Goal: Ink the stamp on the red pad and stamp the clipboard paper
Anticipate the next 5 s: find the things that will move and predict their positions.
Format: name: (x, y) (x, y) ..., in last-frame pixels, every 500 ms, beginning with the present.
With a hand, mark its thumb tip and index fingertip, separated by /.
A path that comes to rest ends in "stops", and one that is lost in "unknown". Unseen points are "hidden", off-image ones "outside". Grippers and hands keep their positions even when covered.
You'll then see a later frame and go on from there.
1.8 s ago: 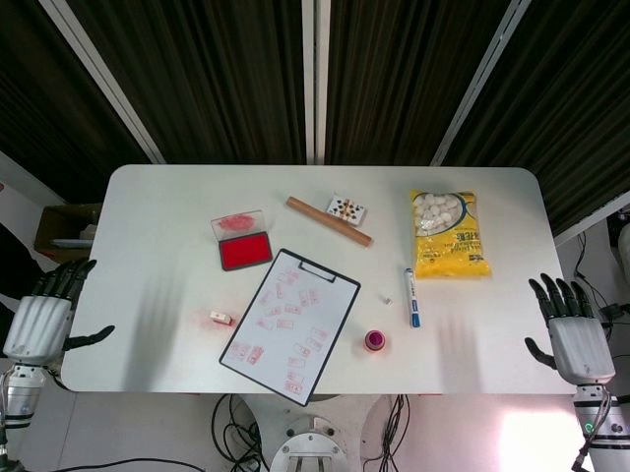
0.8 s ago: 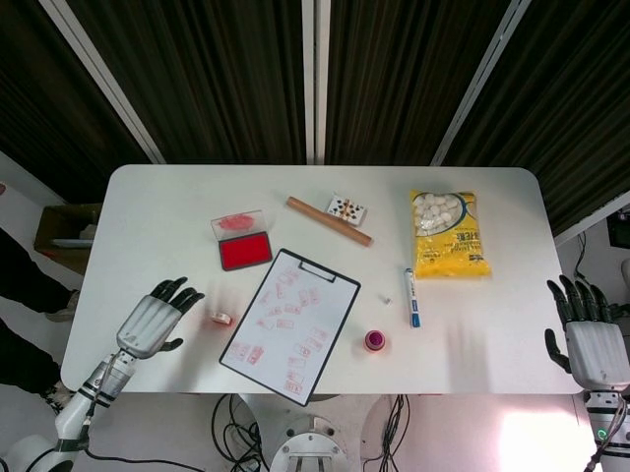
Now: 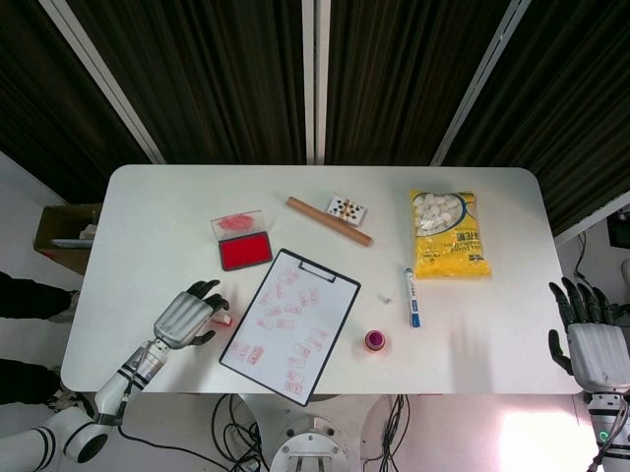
small white and red stamp: (222, 319) (222, 319) (221, 318) (220, 318) (221, 313) (222, 308) (236, 285) (242, 266) (244, 257) (243, 250) (241, 248)
left robot hand: (214, 332)/(227, 307) (218, 325)/(226, 308) (217, 324)/(223, 310) (217, 324)/(222, 311) (218, 319)/(221, 306) (218, 313)/(219, 301) (233, 290)/(235, 279) (240, 271)/(241, 259) (243, 263)/(243, 249) (242, 256)/(241, 242) (241, 254)/(239, 240)
right robot hand: (552, 331)/(551, 284) (554, 329)/(549, 284) (553, 329)/(548, 284) (553, 329)/(549, 285) (553, 329)/(549, 285) (553, 329)/(549, 284) (558, 330)/(555, 285) (565, 331)/(563, 286) stops

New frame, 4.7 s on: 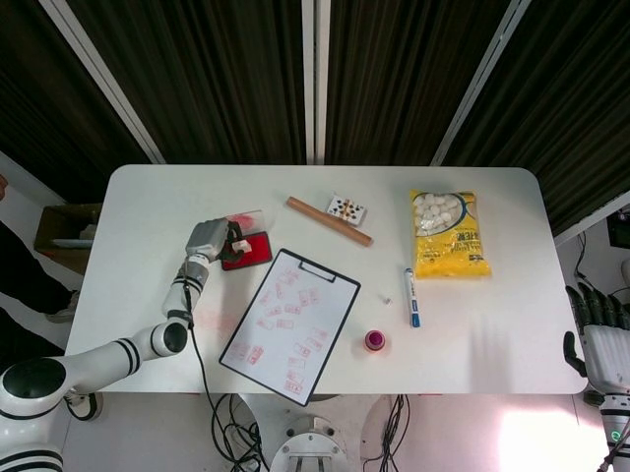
small white and red stamp: (242, 247) (240, 249) (243, 247) (279, 282) (297, 287) (299, 282) (302, 279) (301, 280) (299, 281) (282, 270) (237, 281)
left robot hand: (241, 253)/(240, 239) (240, 256)/(238, 241) (242, 254)/(241, 240) (277, 287)/(278, 275) (295, 292)/(296, 280) (297, 288)/(298, 275) (300, 285)/(300, 272) (299, 285)/(298, 272) (297, 287)/(295, 273) (280, 277)/(278, 262) (235, 288)/(234, 274)
right robot hand: (569, 333)/(568, 287) (564, 332)/(563, 287) (567, 333)/(565, 288) (569, 339)/(568, 293) (579, 341)/(578, 294) (582, 341)/(582, 295) (580, 340)/(579, 294) (579, 340)/(578, 294) (580, 342)/(580, 296) (580, 342)/(580, 296) (569, 342)/(568, 295)

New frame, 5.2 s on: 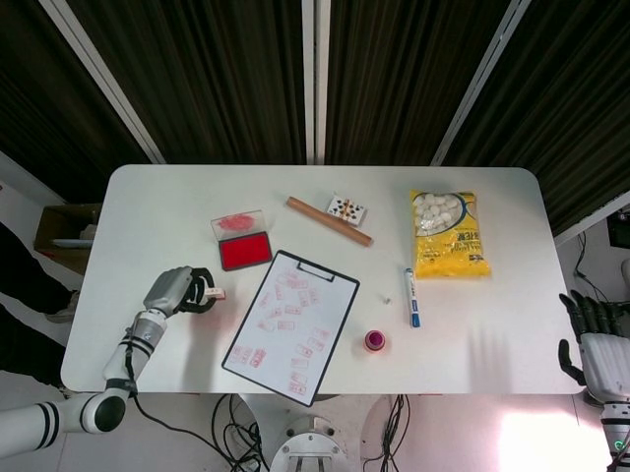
small white and red stamp: (215, 294) (212, 314) stops
left robot hand: (213, 300)/(211, 286) (210, 320)/(209, 307) (206, 318)/(205, 304) (206, 319)/(205, 305) (205, 317)/(205, 303) (203, 315)/(206, 299) (201, 314)/(205, 298) (200, 315)/(204, 300) (200, 314)/(207, 303) (191, 306)/(199, 290) (179, 295)/(187, 274)

